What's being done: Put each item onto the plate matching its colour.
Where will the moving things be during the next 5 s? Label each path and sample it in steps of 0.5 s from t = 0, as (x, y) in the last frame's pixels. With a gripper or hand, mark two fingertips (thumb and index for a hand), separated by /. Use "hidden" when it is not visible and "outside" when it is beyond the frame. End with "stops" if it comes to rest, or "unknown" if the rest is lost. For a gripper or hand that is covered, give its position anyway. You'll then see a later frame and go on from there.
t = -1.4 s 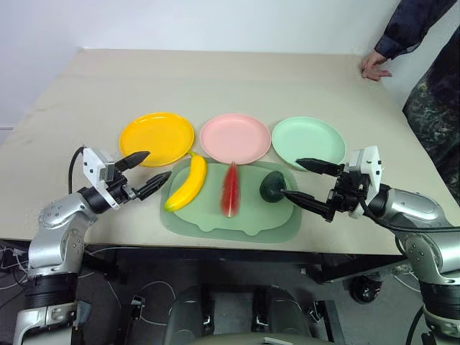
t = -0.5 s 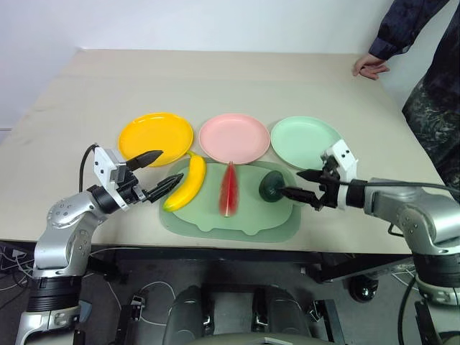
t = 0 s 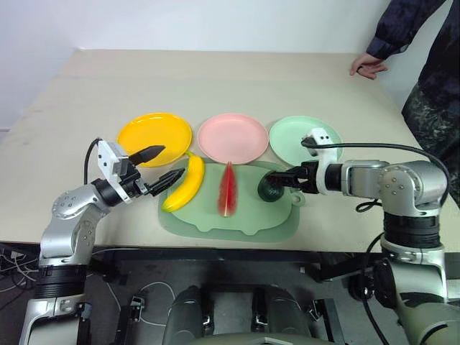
dark green avocado: (271, 187) (279, 167) (286, 147) (301, 136) (306, 134) stops
red watermelon slice: (228, 191) (228, 191) (228, 191) (226, 192) (224, 192) (224, 192) (224, 192) (224, 192) (213, 192) (205, 194) (207, 168)
left gripper: (165, 147)/(185, 168) (165, 147)/(185, 169) (165, 148)/(186, 170) (163, 148)/(184, 169) (159, 146)/(181, 167) (160, 145)/(182, 167) (162, 150)/(183, 171) (157, 169)/(175, 193) (153, 163)/(172, 188) (153, 160)/(172, 184) (152, 159)/(172, 183)
right gripper: (273, 175)/(266, 178) (276, 158)/(270, 161) (279, 142)/(274, 145) (293, 133)/(288, 137) (302, 128)/(294, 132) (297, 131)/(279, 139) (247, 162)/(238, 167) (219, 180)/(213, 185) (218, 190)/(206, 203) (214, 190)/(206, 205) (218, 166)/(210, 182)
human hand: (351, 74)/(375, 78) outside outside outside outside outside (419, 68)/(423, 72) (418, 75)/(426, 84) outside outside outside

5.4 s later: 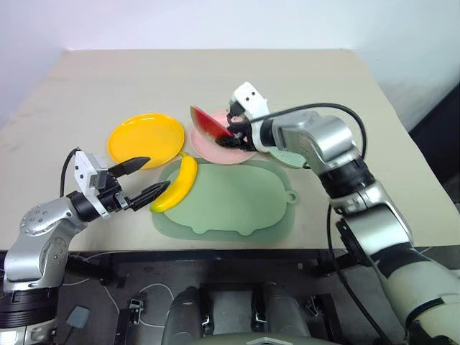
red watermelon slice: (211, 127) (221, 130) (223, 129) (226, 128) (227, 129) (230, 129) stops
yellow banana: (179, 185) (179, 185) (179, 185) (179, 185) (180, 185) (184, 183) (187, 181) (189, 180) (180, 170) (161, 148) (147, 132)
left gripper: (150, 158)/(170, 181) (151, 157)/(172, 180) (149, 155)/(170, 178) (146, 153)/(169, 176) (149, 159)/(174, 178) (162, 163)/(189, 177) (172, 166)/(196, 176) (182, 170)/(201, 177) (175, 161)/(193, 166) (154, 140)/(172, 143) (136, 121)/(160, 122)
right gripper: (224, 129)/(215, 142) (226, 127)/(224, 144) (241, 126)/(228, 143) (253, 127)/(234, 146) (253, 155)/(236, 180) (260, 157)/(245, 184) (265, 155)/(248, 181) (268, 153)/(251, 178) (269, 151)/(251, 176) (269, 148)/(251, 173) (269, 146)/(250, 171)

